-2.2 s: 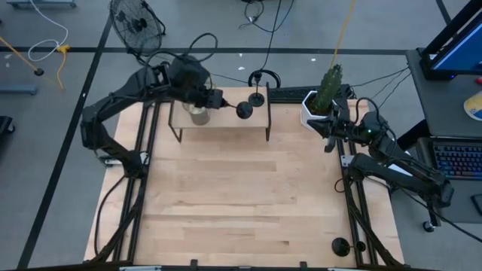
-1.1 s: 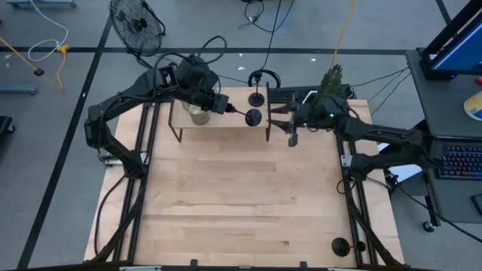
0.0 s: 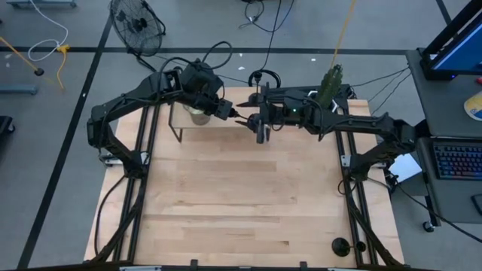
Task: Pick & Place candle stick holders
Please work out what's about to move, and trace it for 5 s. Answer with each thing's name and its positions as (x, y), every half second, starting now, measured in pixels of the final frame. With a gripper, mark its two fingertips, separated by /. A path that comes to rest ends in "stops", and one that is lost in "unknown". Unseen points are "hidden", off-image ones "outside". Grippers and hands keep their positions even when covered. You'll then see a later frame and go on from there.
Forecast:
black candlestick holder: (247, 119) (249, 119) (250, 121) (250, 124) (250, 126) stops
robot's left gripper: (232, 112)/(232, 112) (235, 111)/(235, 112) (236, 113)/(236, 113) (237, 117)/(237, 117) (237, 118)/(237, 119) (240, 122)/(240, 123) (239, 123)/(239, 123) (239, 123)/(239, 123) (239, 123)/(239, 123) (239, 123)/(240, 123) (237, 120)/(241, 122)
robot's right gripper: (235, 120)/(237, 106) (233, 123)/(234, 109) (234, 126)/(235, 112) (234, 129)/(235, 117) (235, 128)/(236, 116) (233, 131)/(234, 119) (233, 129)/(234, 117) (233, 127)/(234, 118) (234, 125)/(235, 117) stops

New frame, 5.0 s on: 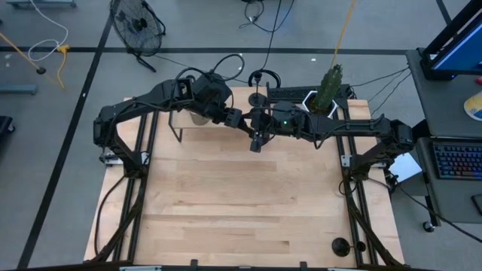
black candlestick holder: (251, 129) (254, 126) (254, 119) (254, 111) (254, 105) (249, 104) (245, 104) (240, 103) (236, 102) (234, 98) (232, 97)
robot's left gripper: (237, 120)/(241, 122) (229, 112)/(236, 114) (218, 101)/(225, 105) (218, 99)/(223, 108) (214, 99)/(220, 107) (214, 100)/(220, 108) (203, 97)/(208, 106) (189, 101)/(193, 110) (186, 113)/(189, 121) stops
robot's right gripper: (236, 124)/(238, 116) (239, 116)/(241, 109) (240, 106)/(243, 99) (242, 95)/(246, 88) (246, 86)/(249, 79) (238, 90)/(241, 82) (234, 94)/(236, 86) (229, 94)/(232, 87) (228, 86)/(232, 80) (222, 83)/(226, 77) (223, 82)/(227, 76)

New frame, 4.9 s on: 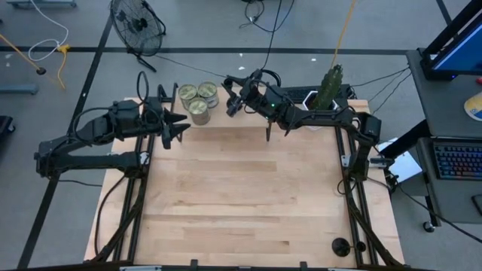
black candlestick holder: (232, 96) (232, 100) (231, 103) (232, 106) (233, 97) (233, 94) (232, 94) stops
robot's right gripper: (223, 82)/(227, 76) (220, 89)/(224, 83) (220, 91)/(224, 85) (222, 97)/(226, 91) (224, 84)/(229, 78) (223, 81)/(228, 75) (221, 84)/(226, 77) stops

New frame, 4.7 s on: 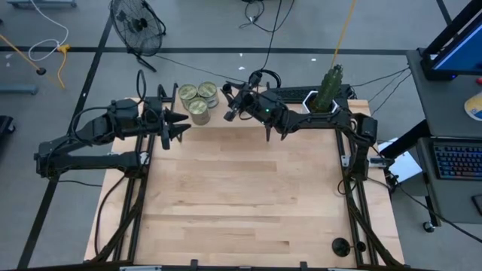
robot's left gripper: (189, 116)/(191, 125) (189, 116)/(191, 125) (189, 117)/(191, 125) (189, 118)/(191, 126) (188, 119)/(191, 128) (188, 119)/(191, 128) (188, 119)/(191, 127) (188, 118)/(191, 127) (189, 116)/(191, 123) (189, 127)/(190, 135) (188, 129)/(190, 136)
robot's right gripper: (222, 87)/(227, 81) (221, 87)/(226, 81) (221, 85)/(226, 78) (221, 85)/(227, 78) (222, 84)/(229, 76) (224, 81)/(231, 72) (226, 83)/(234, 72) (242, 87)/(247, 79) (265, 114)/(266, 112) (290, 165)/(290, 165) (327, 200)/(327, 199)

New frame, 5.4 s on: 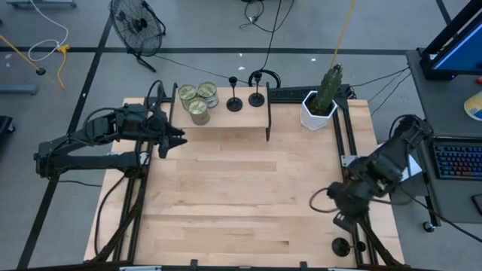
robot's right gripper: (351, 225)/(351, 225) (369, 246)/(369, 246) (376, 249)/(377, 249) (374, 251)/(379, 247) (367, 251)/(375, 246) (364, 247)/(372, 242) (364, 245)/(370, 240) (361, 247)/(368, 242) (361, 247)/(367, 242) (363, 246)/(364, 245) (357, 242)/(357, 242)

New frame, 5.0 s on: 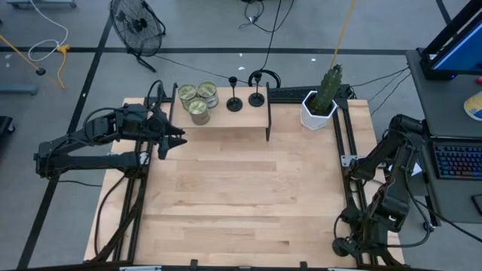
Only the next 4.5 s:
black candlestick holder: (349, 247) (343, 245) (331, 239) (293, 206) (273, 153) (262, 129) (260, 122) (257, 115) stops
robot's left gripper: (186, 132)/(187, 141) (186, 132)/(188, 140) (187, 135)/(188, 143) (183, 146)/(180, 155) (182, 149)/(179, 158) stops
robot's right gripper: (357, 242)/(357, 242) (350, 239)/(350, 238) (341, 234)/(341, 234) (306, 204)/(306, 204) (291, 145)/(291, 145) (277, 122)/(277, 122) (273, 108)/(273, 108) stops

